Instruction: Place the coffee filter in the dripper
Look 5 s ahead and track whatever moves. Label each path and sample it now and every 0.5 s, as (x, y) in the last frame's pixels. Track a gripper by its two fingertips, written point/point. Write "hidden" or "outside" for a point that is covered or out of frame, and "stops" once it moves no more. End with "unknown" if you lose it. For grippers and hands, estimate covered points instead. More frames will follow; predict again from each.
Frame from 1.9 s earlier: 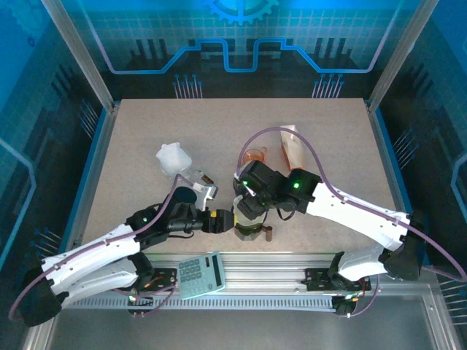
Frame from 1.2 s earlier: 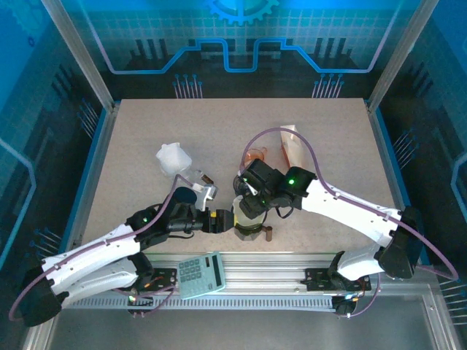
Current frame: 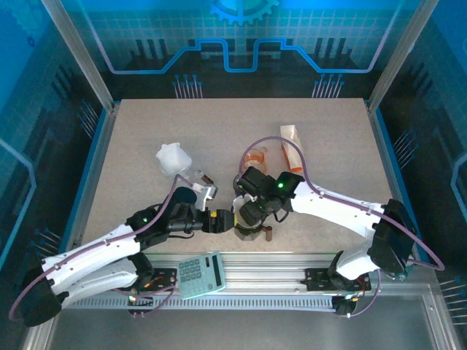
robot's left gripper: (221, 217)/(236, 219) (219, 213)/(237, 215) (219, 212)/(238, 213) (220, 209)/(234, 209) (220, 209)/(234, 209) (220, 210)/(234, 209) (220, 210)/(234, 209) (220, 210)/(235, 210) (221, 210)/(235, 210) (220, 210)/(236, 209) (219, 206)/(236, 206)
robot's right gripper: (249, 215)/(266, 202) (249, 215)/(266, 202) (249, 215)/(266, 203) (249, 215)/(266, 202) (251, 214)/(269, 201) (254, 212)/(273, 200) (252, 214)/(270, 202) (250, 214)/(269, 201) (253, 206)/(273, 192) (261, 200)/(283, 186) (263, 199)/(285, 185)

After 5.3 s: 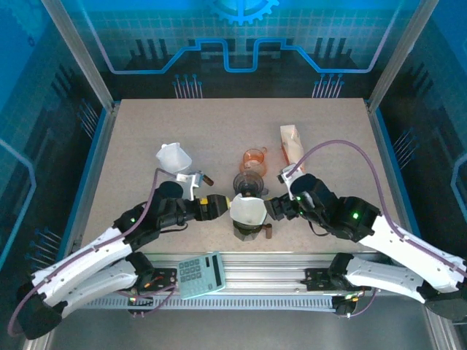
white paper coffee filter: (248, 210) (248, 210) (248, 210) (248, 210) (245, 208) (239, 205) (229, 197) (222, 189) (216, 182) (214, 179) (213, 178)
dark green dripper with wooden-handled base: (248, 222) (248, 222) (248, 222) (248, 222) (245, 221) (241, 218) (232, 210) (225, 203) (219, 195) (217, 193) (216, 192)
robot's left gripper: (211, 202)/(229, 201) (194, 201)/(215, 199) (185, 197)/(207, 193) (175, 197)/(196, 191) (153, 196)/(174, 187) (146, 194)/(168, 185) (146, 195)/(168, 185) (145, 197)/(168, 187) (146, 198)/(168, 188) stops
robot's right gripper: (270, 199)/(293, 186) (284, 216)/(304, 209) (275, 241)/(291, 235) (262, 241)/(277, 234) (256, 238)/(270, 231) (250, 234)/(264, 227) (241, 226)/(255, 220) (232, 221)/(247, 215) (224, 215)/(238, 210) (220, 212)/(235, 206) (222, 211)/(240, 206)

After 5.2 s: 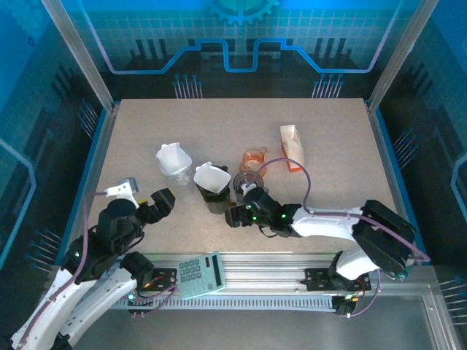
smoky grey dripper: (249, 187) (249, 187) (249, 187) (250, 188) (264, 191) (285, 193) (285, 193) (285, 193) (285, 193) (285, 193) hidden
orange glass carafe: (253, 163) (253, 163) (253, 163) (253, 163) (253, 163) (253, 163) (253, 163) (253, 163) (249, 165) (253, 163) (260, 205)
robot's left gripper: (148, 199)/(171, 190) (153, 201)/(175, 192) (159, 203)/(180, 195) (160, 204)/(181, 195) (160, 204)/(181, 195) (160, 203)/(181, 195) (160, 203)/(181, 195) (157, 205)/(179, 197) stops
robot's right gripper: (228, 213)/(246, 207) (256, 192)/(274, 189) (252, 182)/(266, 179) (259, 183)/(262, 183) (282, 188)/(283, 188) (294, 194)/(308, 194) (266, 160)/(285, 161) (257, 159)/(269, 160) (260, 160)/(262, 160) (269, 152)/(270, 152) (277, 197)/(278, 196)

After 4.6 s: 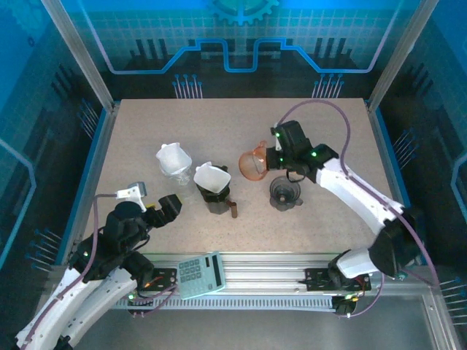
smoky grey dripper: (285, 193) hidden (285, 193) (285, 193) (285, 193) (285, 192) (281, 198) (274, 206) (264, 217) stops
orange glass carafe: (255, 163) (262, 216) (263, 227) stops
robot's right gripper: (270, 157)/(271, 157) (275, 205)/(277, 204) (269, 217)/(273, 214) (265, 211)/(280, 203) (293, 187)/(311, 188) (294, 190)/(298, 190) (298, 188)/(300, 188) (280, 206)/(282, 206) (274, 211)/(276, 210) (268, 212)/(283, 210) (273, 187)/(293, 185)

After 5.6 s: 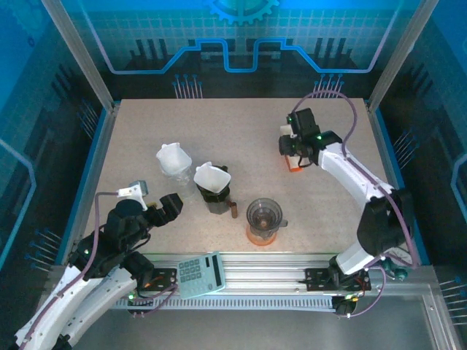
white paper coffee filter: hidden hidden hidden hidden (294, 147) (295, 158) (290, 187) (282, 210) (274, 212) (268, 214) (269, 211)
robot's left gripper: (158, 204)/(179, 196) (158, 204)/(179, 196) (158, 204)/(179, 196) (158, 204)/(179, 196) (158, 204)/(180, 196) (159, 197)/(181, 191) (172, 191)/(193, 188) (187, 191)/(207, 190) (193, 193)/(211, 194) (197, 194)/(214, 197) (206, 200)/(224, 204)
robot's right gripper: (285, 145)/(297, 144) (286, 142)/(295, 140) (287, 144)/(293, 143) (287, 146)/(291, 146) (294, 147)/(295, 147) (303, 156)/(303, 156) (298, 193)/(298, 193) (285, 207)/(286, 207) (269, 207)/(269, 206) (259, 211)/(259, 211) (253, 212)/(266, 203)

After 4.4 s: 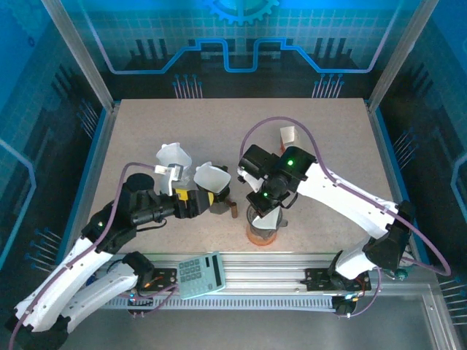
robot's left gripper: (196, 193)/(213, 196) (205, 199)/(223, 204) (215, 202)/(231, 207) (222, 199)/(240, 204) (227, 194)/(246, 200) (234, 202)/(255, 210) (240, 209)/(259, 217) (247, 214)/(257, 218) (251, 216)/(253, 217) (249, 217)/(249, 217) (248, 217)/(248, 217)
robot's right gripper: (259, 209)/(260, 209) (253, 213)/(264, 205) (262, 207)/(277, 197) (275, 207)/(285, 202) (277, 204)/(277, 204) (273, 204)/(273, 204) (274, 203)/(274, 203) (274, 204)/(274, 204) (275, 205)/(275, 205) (276, 206)/(277, 206) (273, 208)/(284, 201)

